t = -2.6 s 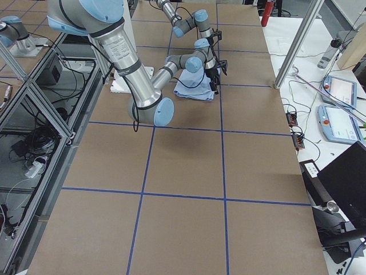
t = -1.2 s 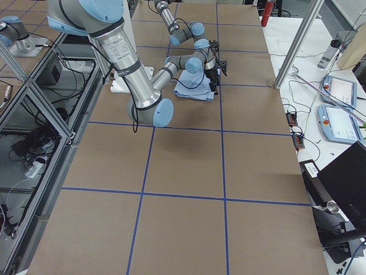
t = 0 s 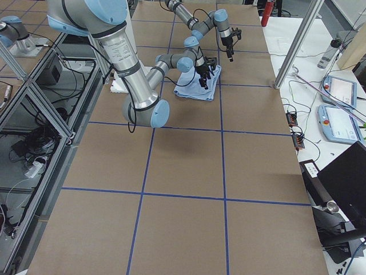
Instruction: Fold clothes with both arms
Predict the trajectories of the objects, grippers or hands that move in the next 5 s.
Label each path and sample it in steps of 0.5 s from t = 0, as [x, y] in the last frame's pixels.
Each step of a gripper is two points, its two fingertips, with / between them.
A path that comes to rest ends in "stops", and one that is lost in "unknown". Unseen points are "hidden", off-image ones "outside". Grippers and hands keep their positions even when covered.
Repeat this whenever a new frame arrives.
light blue folded shirt: [198, 81] [198, 81] [198, 81] [199, 81] [199, 82] [200, 83] [204, 86] stops
robot's left gripper: [232, 56]/[232, 62] [233, 54]/[232, 60] [232, 53]/[231, 59] [232, 53]/[231, 59] [232, 53]/[231, 59] [232, 53]/[231, 59] [231, 53]/[230, 59] [231, 53]/[230, 59] [225, 48]/[223, 53] [225, 23]/[220, 29] outside/[218, 1]
robot's right gripper: [210, 80]/[207, 89] [206, 86]/[205, 92] [209, 89]/[208, 95] [209, 90]/[209, 94] [209, 91]/[209, 91] [214, 95]/[214, 95] [218, 97]/[218, 97] [223, 96]/[222, 99] [227, 93]/[228, 102] [228, 115]/[233, 128] [211, 153]/[215, 170]

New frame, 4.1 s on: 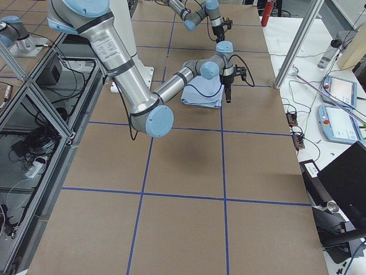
robot's left gripper: [224, 45]/[221, 51] [225, 17]/[220, 24] outside outside outside outside stops
robot's right gripper: [228, 94]/[229, 104] [227, 123]/[233, 136] [206, 158]/[210, 176] [189, 172]/[188, 192] [182, 171]/[180, 191] stops

